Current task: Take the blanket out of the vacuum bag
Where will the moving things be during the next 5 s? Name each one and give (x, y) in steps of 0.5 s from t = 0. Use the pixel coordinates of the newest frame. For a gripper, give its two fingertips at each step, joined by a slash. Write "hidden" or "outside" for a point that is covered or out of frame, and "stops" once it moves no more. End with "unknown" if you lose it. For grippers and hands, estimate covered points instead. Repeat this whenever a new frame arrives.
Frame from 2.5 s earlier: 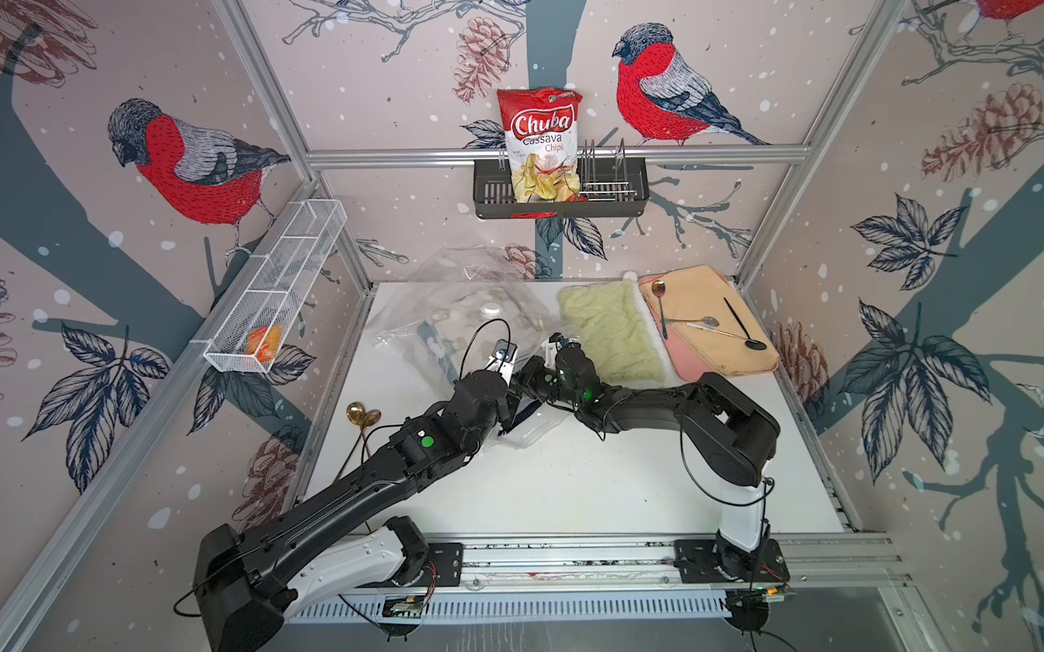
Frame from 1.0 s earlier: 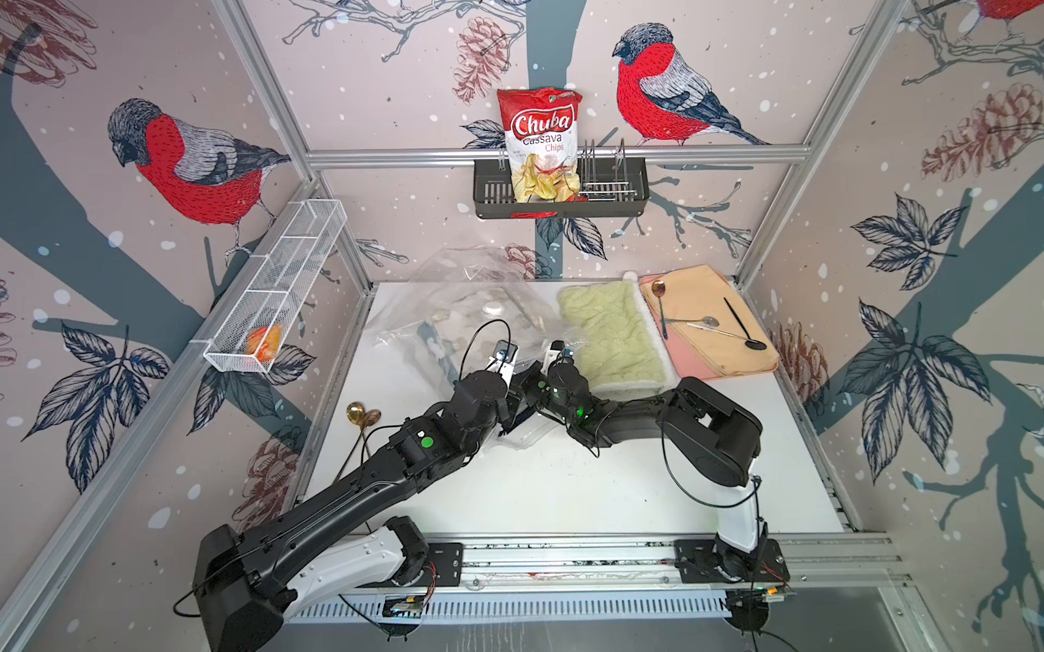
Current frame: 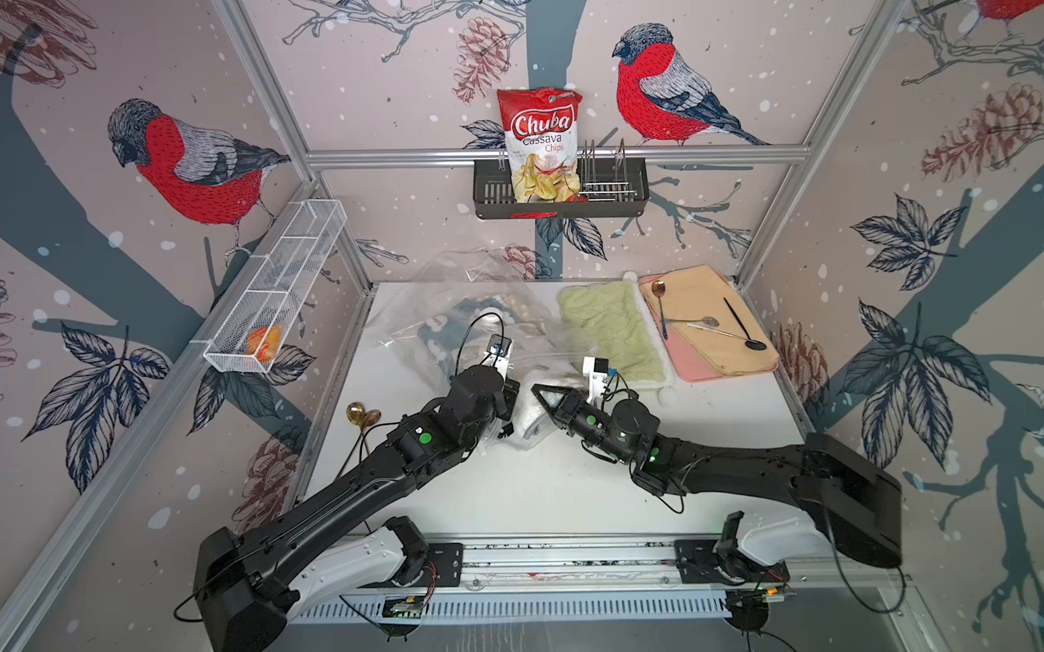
white patterned blanket: (514, 378) (551, 388) (595, 363) (641, 338) (670, 320) (633, 303) (608, 313) (600, 313) (602, 324) (606, 333) (608, 336)
robot's left gripper: (504, 368)/(505, 369) (499, 365)/(500, 365) (494, 363)/(495, 363) (475, 360)/(476, 360) (450, 355)/(451, 355) (442, 354)/(443, 354) (445, 354)/(446, 354) stops
robot's right gripper: (533, 388)/(534, 388) (585, 350)/(585, 350) (658, 282)/(658, 283) (681, 290)/(682, 291) (684, 302)/(684, 303) (643, 272)/(643, 273) (600, 311)/(601, 312) (591, 308)/(592, 308) (607, 339)/(608, 340) (608, 356)/(617, 363) (624, 381)/(646, 395)

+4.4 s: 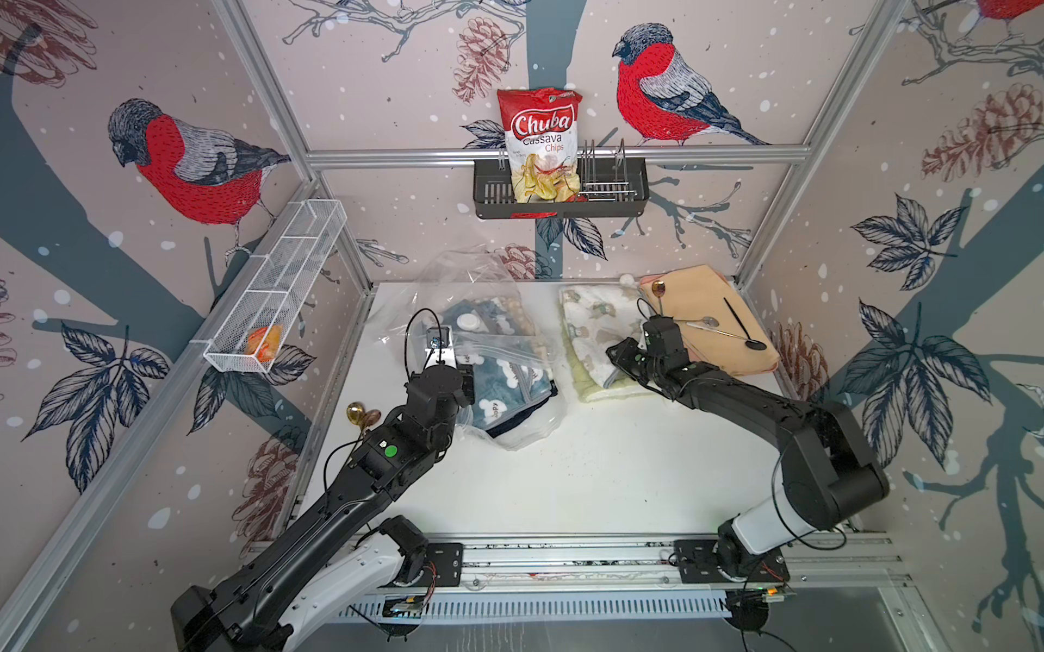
robot's right gripper: (607, 351)/(615, 357) (623, 371)/(643, 386) (603, 370)/(615, 372) (575, 372)/(598, 365) (597, 369)/(608, 365) (603, 356)/(604, 356) (596, 348)/(597, 348) (583, 359)/(605, 359) (565, 360)/(583, 358) (583, 357)/(597, 357) (647, 370)/(665, 380)

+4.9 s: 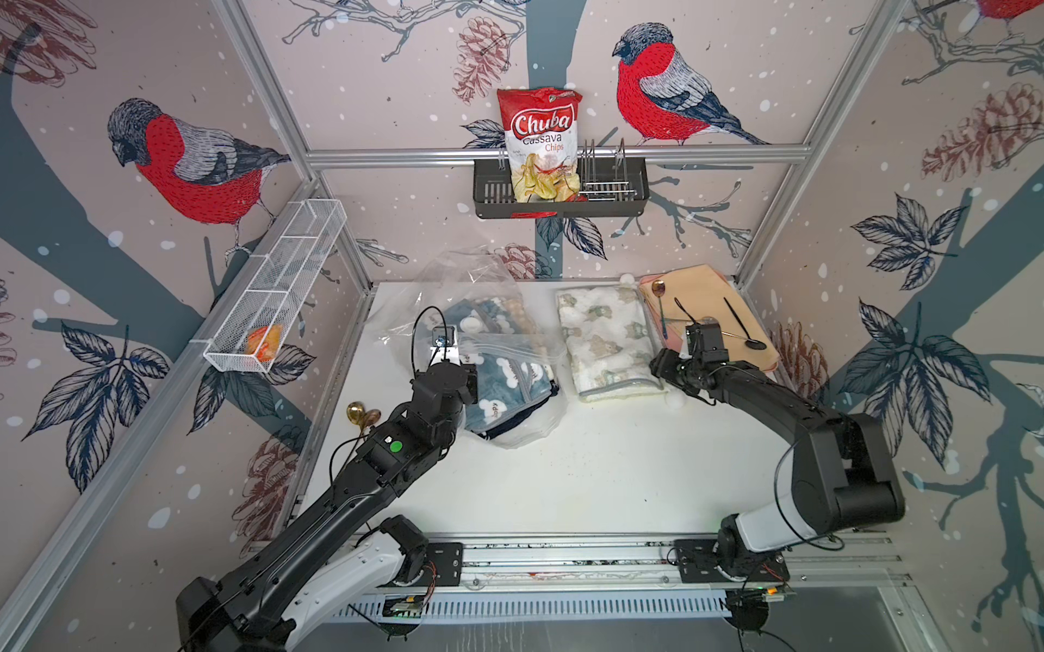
robot's left gripper: (455, 355)/(456, 355) (457, 355)/(458, 355) (459, 355)/(459, 355) (460, 355)/(461, 355) (458, 355)/(468, 356) (456, 356)/(477, 358) (455, 356)/(478, 358) (477, 359)/(478, 359) (488, 361)/(489, 361) stops
robot's right gripper: (650, 365)/(670, 375) (638, 371)/(646, 376) (649, 362)/(650, 363) (631, 369)/(645, 376) (628, 375)/(641, 381) (645, 366)/(646, 367) (647, 371)/(666, 380) (599, 370)/(600, 370) (548, 411)/(553, 412) (519, 411)/(528, 416) (510, 405)/(522, 416)

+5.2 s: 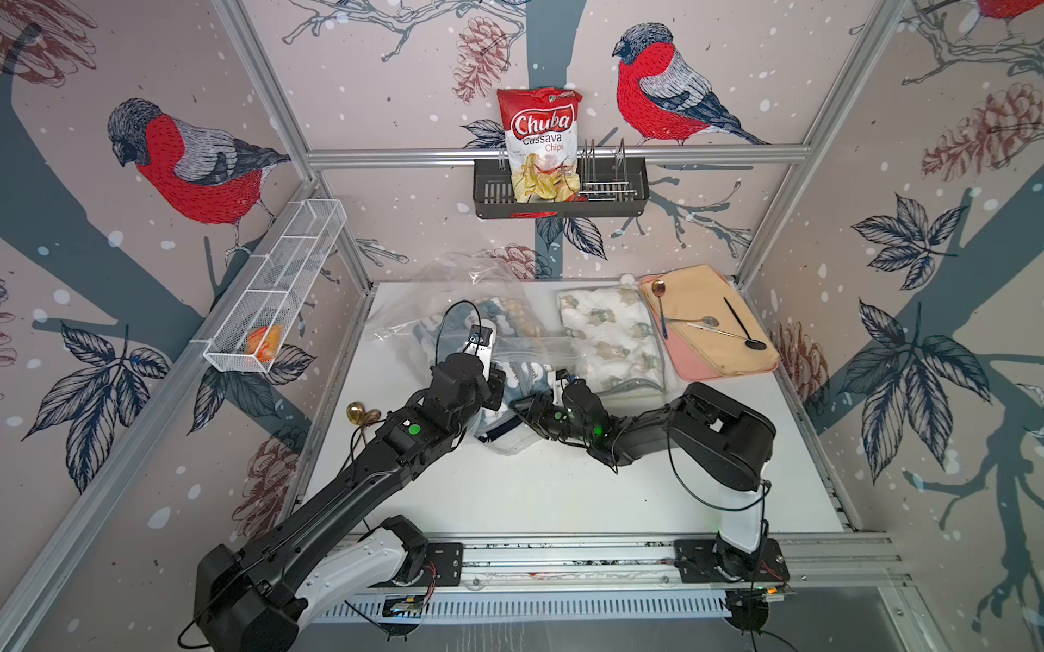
robot's right gripper: (510, 405)/(520, 414) (505, 392)/(508, 396) (507, 395)/(515, 403) (501, 395)/(511, 405) (500, 394)/(509, 404) (496, 384)/(498, 387) (495, 381)/(499, 385) (493, 386)/(503, 398) (489, 381)/(498, 394) (490, 385)/(491, 387) (488, 376)/(489, 378)

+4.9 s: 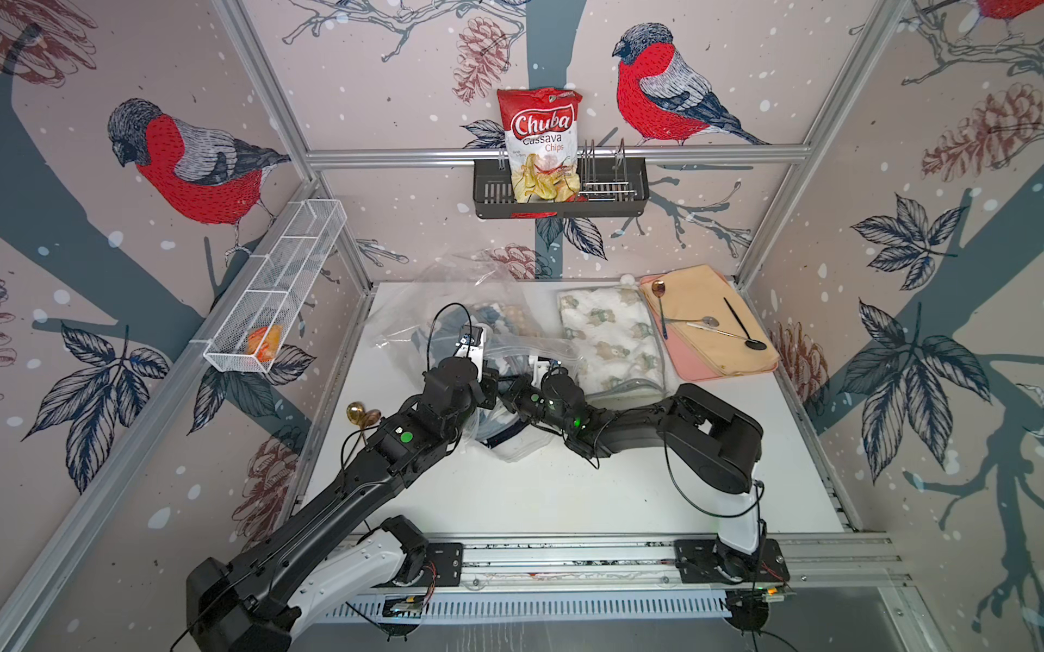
blue blanket with white bears: (489, 357) (500, 381) (511, 403) (523, 416) (565, 374) (616, 329) (642, 291) (619, 282) (601, 306) (602, 311) (605, 338)
robot's right gripper: (487, 381)/(488, 382) (496, 377)/(496, 378) (507, 407)/(508, 408) (513, 428)/(514, 428) (569, 355)/(570, 355) (637, 275)/(638, 276) (652, 277)/(652, 278) (631, 233)/(632, 234) (607, 302)/(607, 303) (611, 292)/(612, 293) (609, 354)/(610, 356)

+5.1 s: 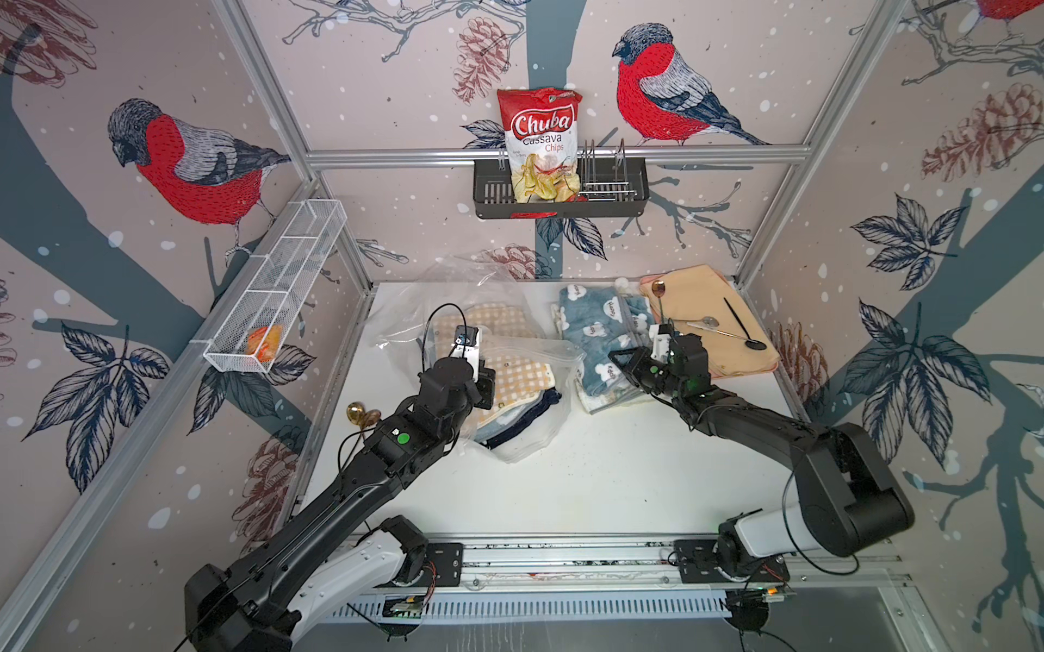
robot's left gripper: (482, 360)/(483, 360) (479, 358)/(482, 359) (474, 356)/(476, 357) (470, 356)/(471, 356) (457, 354)/(458, 354) (452, 354)/(453, 354) (453, 355)/(454, 355) (456, 355)/(457, 355) (459, 355)/(460, 356) (467, 357)/(468, 357) (471, 358)/(472, 358)
robot's right gripper: (609, 354)/(612, 358) (629, 380)/(642, 398) (649, 359)/(650, 359) (641, 375)/(642, 375) (606, 345)/(624, 349) (584, 380)/(604, 378) (597, 384)/(603, 383) (596, 370)/(597, 370) (584, 392)/(600, 390) (621, 347)/(634, 351) (630, 357)/(634, 359)

